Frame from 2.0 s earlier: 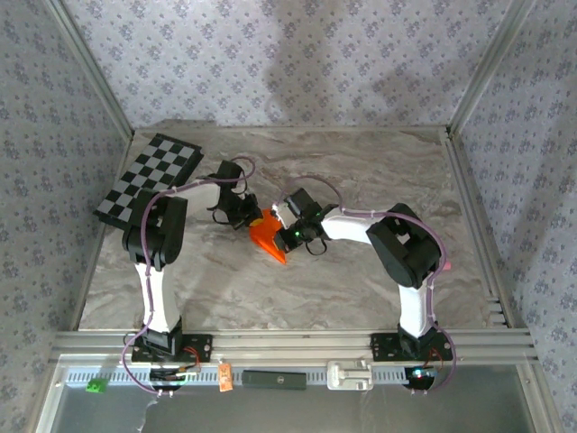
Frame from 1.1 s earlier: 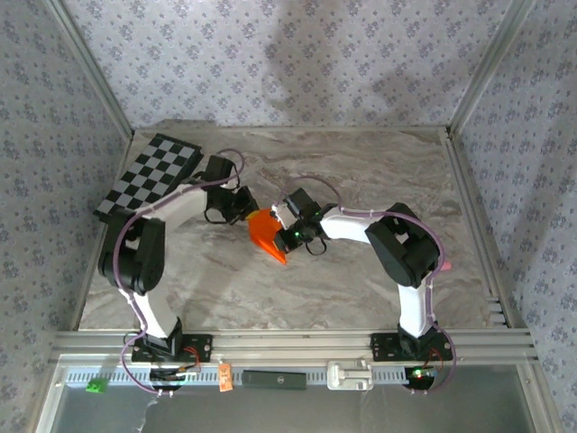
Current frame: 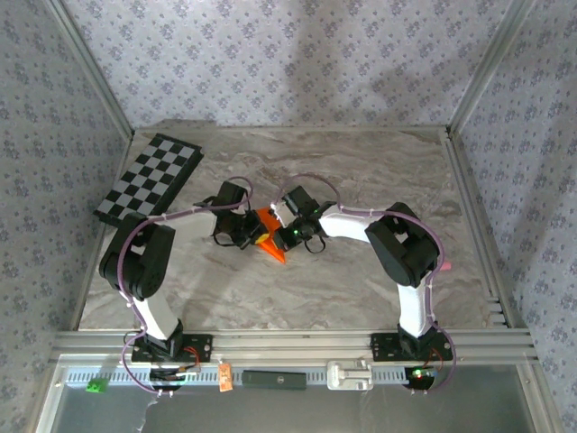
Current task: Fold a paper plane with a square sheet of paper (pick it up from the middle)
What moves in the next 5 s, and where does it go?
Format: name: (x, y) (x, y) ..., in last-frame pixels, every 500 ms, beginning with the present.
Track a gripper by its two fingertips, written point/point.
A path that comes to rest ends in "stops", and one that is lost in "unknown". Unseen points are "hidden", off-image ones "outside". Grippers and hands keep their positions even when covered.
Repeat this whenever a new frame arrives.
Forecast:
robot's right gripper: (277, 243)/(277, 243) (277, 244)/(278, 244) (276, 243)/(277, 243) (276, 242)/(277, 242) (274, 239)/(277, 238) (277, 228)/(280, 227) (271, 251)/(273, 251) (274, 253)/(275, 253) stops

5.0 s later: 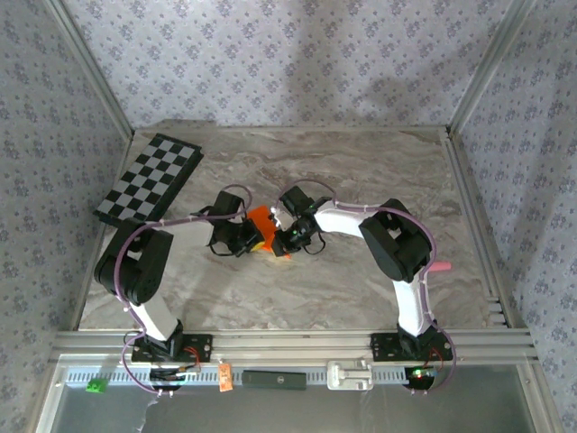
orange folded paper: (265, 231) (265, 231) (265, 229) (265, 228) (266, 228) (267, 228) (264, 230) (257, 232) (251, 231) (253, 228) (261, 225)
robot's left gripper: (262, 244)/(263, 243) (261, 245)/(261, 244) (261, 243)/(261, 243) (261, 242)/(261, 242) (266, 238)/(267, 238) (273, 239)/(273, 239) (271, 241)/(271, 241) (258, 241)/(259, 241) (246, 242)/(247, 241) (242, 233)/(244, 232) (263, 236)/(264, 235)
robot's right gripper: (275, 254)/(277, 254) (274, 251)/(276, 250) (279, 248)/(281, 248) (280, 248)/(282, 248) (280, 247)/(282, 247) (281, 247)/(282, 247) (281, 247)/(282, 247) (278, 244)/(279, 244) (278, 244)/(279, 244) (280, 243)/(281, 243) (282, 240)/(283, 240)

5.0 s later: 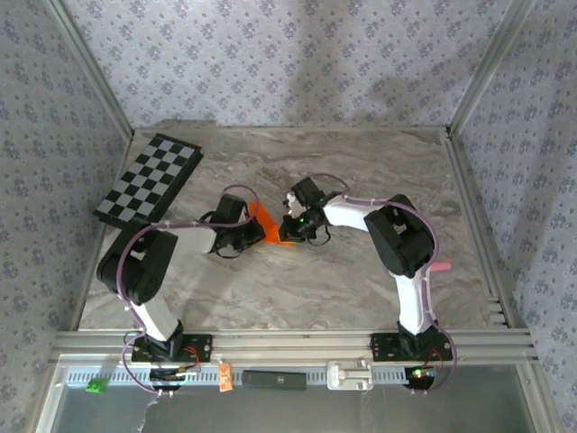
orange folded paper: (261, 225) (270, 220) (275, 216) stops
robot's left gripper: (263, 236)/(264, 235) (271, 230)/(271, 230) (271, 229)/(271, 229) (271, 229)/(271, 229) (271, 229)/(271, 229) (271, 228)/(271, 228) (253, 217)/(260, 210) (254, 227)/(260, 220) (258, 227)/(263, 221) (261, 224)/(264, 220) (266, 219)/(266, 218)
robot's right gripper: (282, 240)/(283, 240) (290, 230)/(293, 230) (283, 238)/(284, 238) (287, 240)/(288, 240) (292, 241)/(292, 241) (303, 243)/(304, 243) (284, 227)/(286, 226) (287, 230)/(291, 230) stops

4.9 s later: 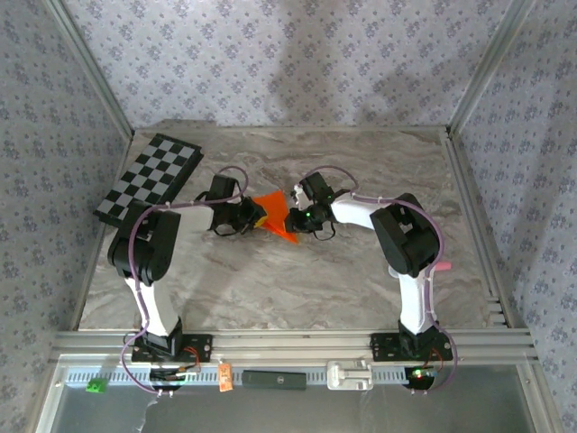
robot's left gripper: (265, 219)/(267, 217) (266, 218)/(266, 217) (269, 214)/(269, 214) (269, 215)/(269, 215) (269, 215)/(269, 214) (258, 210)/(262, 205) (254, 220)/(258, 214) (263, 224)/(269, 215) stops
robot's right gripper: (288, 229)/(291, 229) (294, 219)/(304, 216) (283, 227)/(294, 220) (283, 233)/(293, 226) (286, 231)/(293, 227) (286, 231)/(289, 229) (283, 233)/(285, 232) stops

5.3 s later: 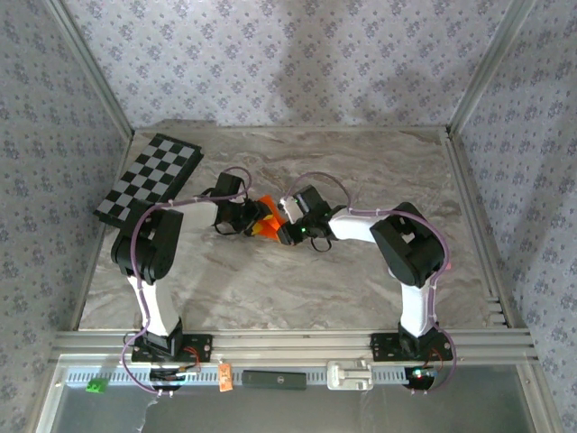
robot's left gripper: (262, 227)/(270, 218) (262, 227)/(270, 217) (257, 224)/(269, 211) (264, 218)/(270, 211) (271, 219)/(274, 215) (276, 217)/(279, 214) (276, 219)/(279, 216) (268, 210)/(271, 206) (275, 224)/(277, 222) (276, 223)/(278, 221) (277, 217)/(279, 215)

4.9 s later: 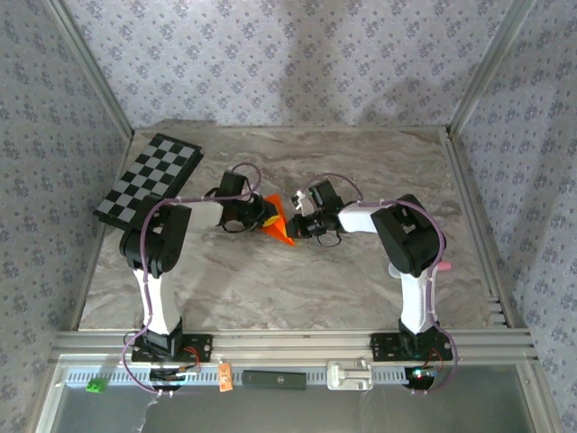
robot's left gripper: (277, 219)/(279, 216) (278, 218)/(280, 215) (278, 219)/(280, 217) (278, 218)/(280, 216) (280, 216)/(283, 213) (285, 212)/(288, 209) (281, 209)/(285, 206) (284, 219)/(287, 217) (283, 222)/(286, 220) stops

